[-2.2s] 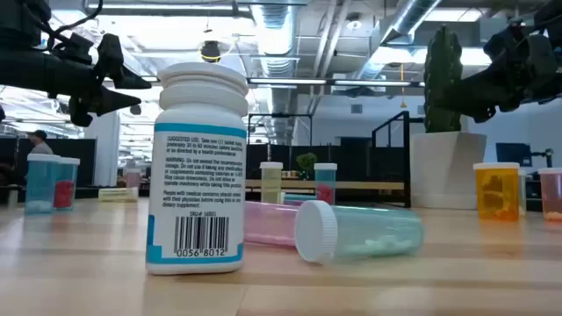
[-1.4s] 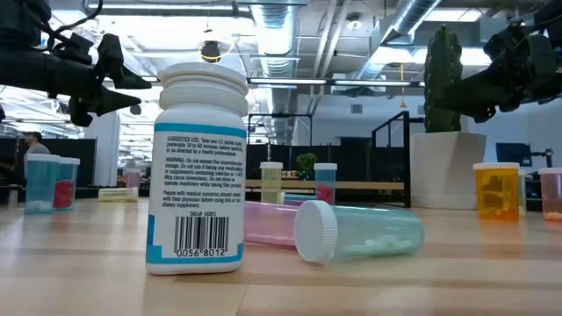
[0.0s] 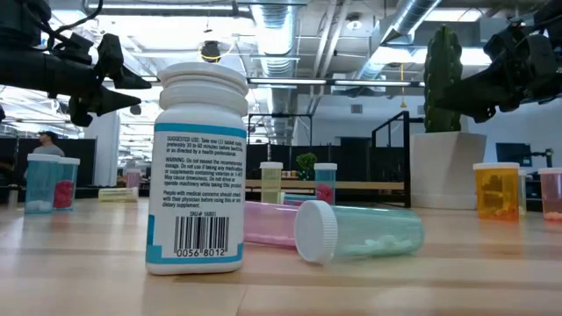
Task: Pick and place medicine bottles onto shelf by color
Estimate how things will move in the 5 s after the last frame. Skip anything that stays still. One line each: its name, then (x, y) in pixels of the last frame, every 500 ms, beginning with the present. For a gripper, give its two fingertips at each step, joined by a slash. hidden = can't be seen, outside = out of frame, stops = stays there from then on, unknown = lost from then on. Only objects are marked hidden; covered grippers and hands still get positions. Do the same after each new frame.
robot's left gripper: (141, 102)/(151, 89) (149, 100)/(156, 85) (156, 99)/(158, 80) (157, 94)/(158, 72) (150, 60)/(150, 40) (170, 79)/(179, 66) (157, 111)/(174, 108) (150, 132)/(167, 128) (146, 121)/(162, 119) (138, 145)/(153, 146) (132, 151)/(146, 151)

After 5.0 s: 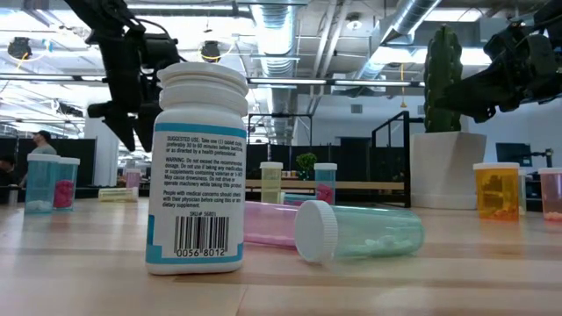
pink pill bottle: (133, 181) (133, 181) (133, 181) (132, 181) (132, 181) hidden hidden hidden (246, 153) (242, 162) (241, 170)
robot's left gripper: (132, 151)/(146, 151) (124, 155)/(142, 156) (124, 169)/(142, 170) (123, 175)/(138, 177) (131, 175)/(138, 175) (162, 119)/(169, 120) (220, 91)/(223, 92) (241, 134)/(242, 135) (248, 147)/(249, 148) (248, 154)/(250, 156) (244, 157)/(245, 159)

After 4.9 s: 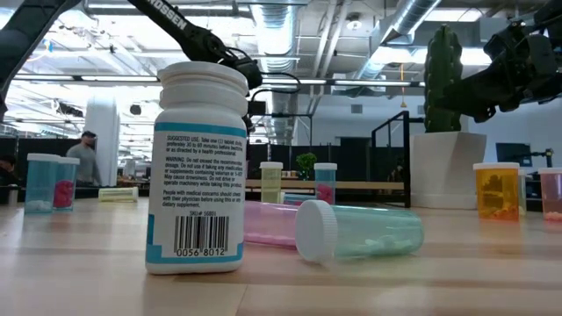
robot's left gripper: (244, 157)/(246, 158) (244, 157)/(245, 159) (244, 159)/(245, 160) (245, 158)/(246, 160) (244, 158)/(245, 160) (243, 158)/(245, 160) (242, 130)/(244, 130) (207, 91)/(212, 87) (123, 116)/(137, 110) (81, 140)/(99, 136) (64, 155)/(82, 157)

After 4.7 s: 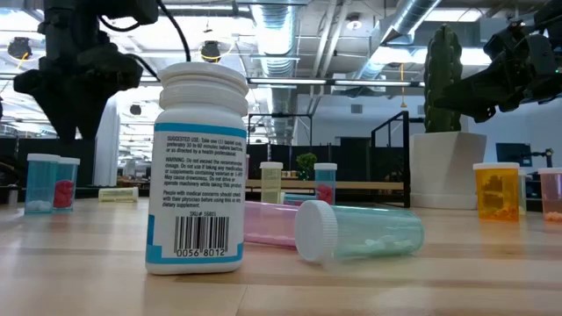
blue bottle with white pills: (41, 183) (33, 183) (25, 183) (20, 183) stops
robot's left gripper: (70, 144)/(88, 142) (59, 159)/(76, 163) (55, 179)/(69, 184) (56, 189)/(67, 192) (65, 183)/(80, 185) (64, 173)/(75, 175) (67, 172)/(74, 173) (141, 119)/(149, 116) (214, 121)/(219, 120) (241, 130)/(244, 130) (237, 155)/(239, 156)

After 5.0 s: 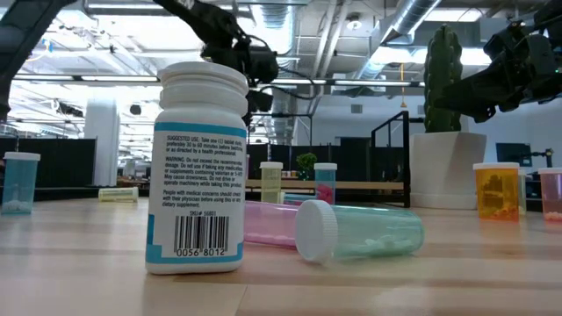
robot's left gripper: (237, 155)/(239, 156) (235, 156)/(237, 156) (234, 156)/(234, 157) (236, 156)/(234, 157) (236, 156)/(235, 157) (236, 157)/(234, 157) (235, 162)/(233, 162) (235, 161)/(234, 162) (235, 151)/(235, 151) (243, 127)/(245, 126) (249, 108)/(249, 102)

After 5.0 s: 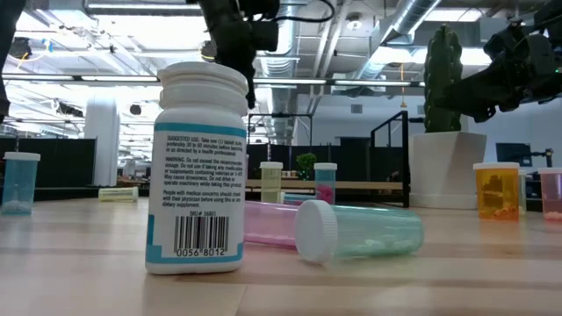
robot's left gripper: (249, 108)/(249, 102) (181, 102)/(174, 98) (77, 136)/(82, 133) (40, 155)/(48, 154) (25, 173)/(32, 175) (23, 175)/(26, 176) (97, 149)/(102, 146) (195, 137)/(196, 137) (236, 144)/(235, 144) (229, 151)/(228, 150) (226, 164)/(225, 163)

